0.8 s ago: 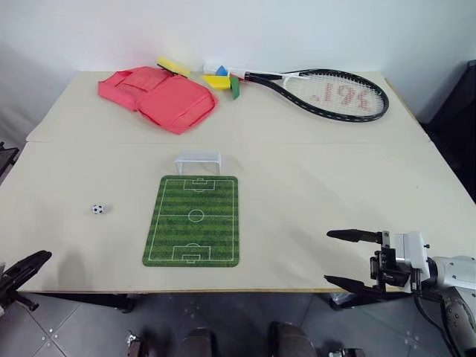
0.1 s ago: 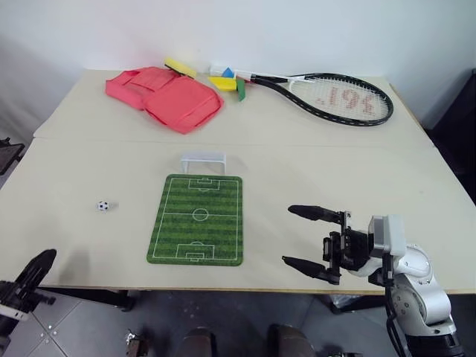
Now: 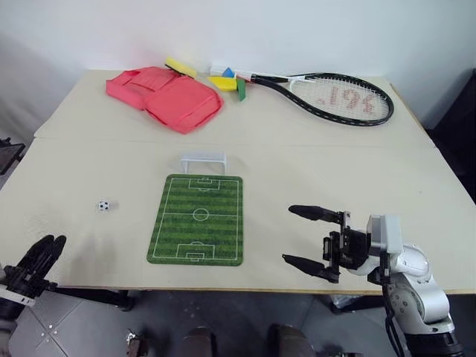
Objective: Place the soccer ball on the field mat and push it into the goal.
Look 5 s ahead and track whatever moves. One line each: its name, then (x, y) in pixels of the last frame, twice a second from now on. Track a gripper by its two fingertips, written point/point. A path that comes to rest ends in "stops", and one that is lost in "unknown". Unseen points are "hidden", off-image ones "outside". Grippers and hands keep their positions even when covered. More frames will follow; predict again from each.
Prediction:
small soccer ball: (103, 206) (101, 207) (100, 207) (111, 199) (162, 207) (188, 240) (192, 247) (190, 247) (188, 249) (186, 250) (188, 247)
left gripper: (54, 236)/(65, 237) (74, 208)/(97, 212) (94, 195)/(115, 199) (115, 192)/(125, 196) (171, 200)/(175, 211) (198, 234)/(200, 247) (203, 237)/(203, 261) (200, 231)/(201, 264) (179, 242)/(181, 270) (165, 268)/(167, 281) (189, 263)/(191, 268)
right gripper: (288, 208)/(282, 255) (293, 219)/(287, 265) (298, 230)/(291, 275) (302, 232)/(292, 275) (309, 231)/(299, 274) (309, 230)/(305, 276) (301, 223)/(297, 268) (293, 217)/(288, 261) (291, 214)/(286, 258) (290, 217)/(288, 263) (290, 228)/(290, 278)

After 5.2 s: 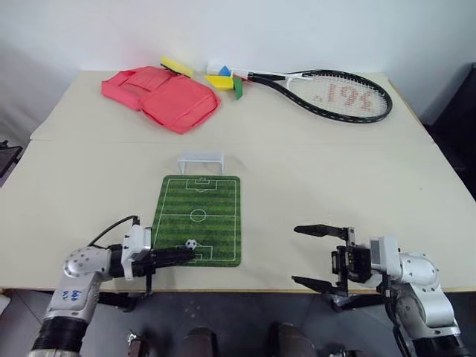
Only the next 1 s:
small soccer ball: (191, 244) (193, 195) (196, 158)
left gripper: (193, 251)/(195, 256) (195, 193)/(197, 198) (100, 199)/(105, 202)
right gripper: (294, 229)/(292, 277) (308, 197)/(285, 228) (299, 190)/(277, 219)

